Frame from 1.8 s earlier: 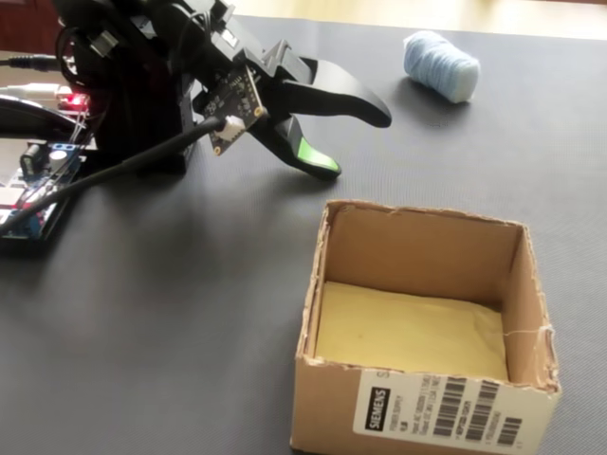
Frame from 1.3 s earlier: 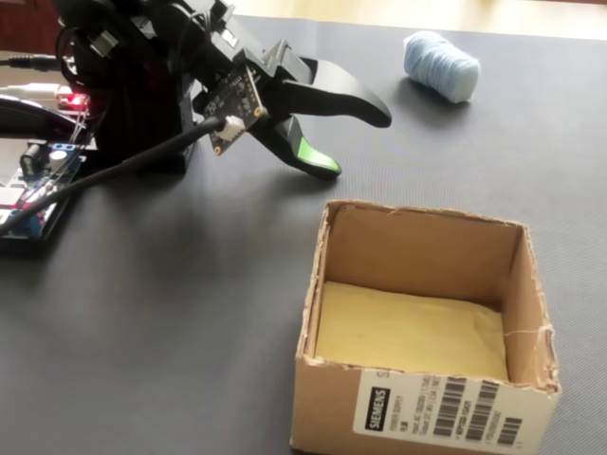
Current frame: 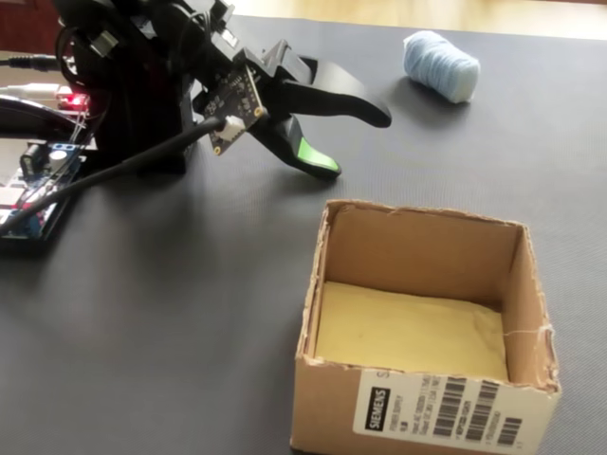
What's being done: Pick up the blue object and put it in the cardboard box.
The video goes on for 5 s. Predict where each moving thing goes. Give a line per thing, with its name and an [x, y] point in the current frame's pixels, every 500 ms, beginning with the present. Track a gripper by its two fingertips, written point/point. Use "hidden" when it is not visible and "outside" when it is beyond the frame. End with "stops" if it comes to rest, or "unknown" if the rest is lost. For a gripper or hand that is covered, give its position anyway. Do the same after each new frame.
light blue yarn spool: [442, 66] [442, 66] [442, 66] [442, 66] [442, 66] [442, 66] [442, 66] [444, 66] [454, 68] stops
black robot gripper: [338, 173]/[387, 123] [338, 173]/[387, 123] [337, 159]/[385, 105] [330, 133]/[370, 72] [331, 109]/[373, 51] [332, 86]/[376, 29] [387, 63]/[433, 13] [407, 87]/[459, 45] [421, 91]/[472, 49] [437, 94]/[472, 57] [439, 96]/[471, 58]

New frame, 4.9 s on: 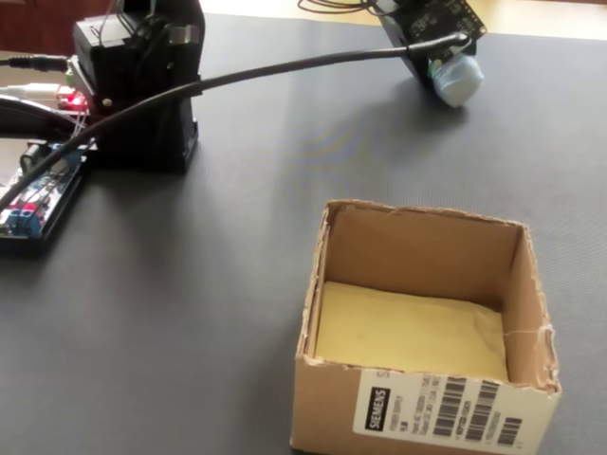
light blue yarn spool: [453, 71] [453, 68] [453, 65] [448, 91] [439, 164] [425, 251] [414, 322] stops
black robot gripper: [439, 97]/[470, 59] [437, 93]/[474, 53] [434, 89]/[478, 47] [406, 118]/[471, 81] [396, 186]/[459, 163] [421, 197]/[475, 164] [451, 177]/[497, 129] [448, 113]/[496, 51] [400, 121]/[447, 68] [374, 140]/[421, 93] [349, 160]/[395, 119]

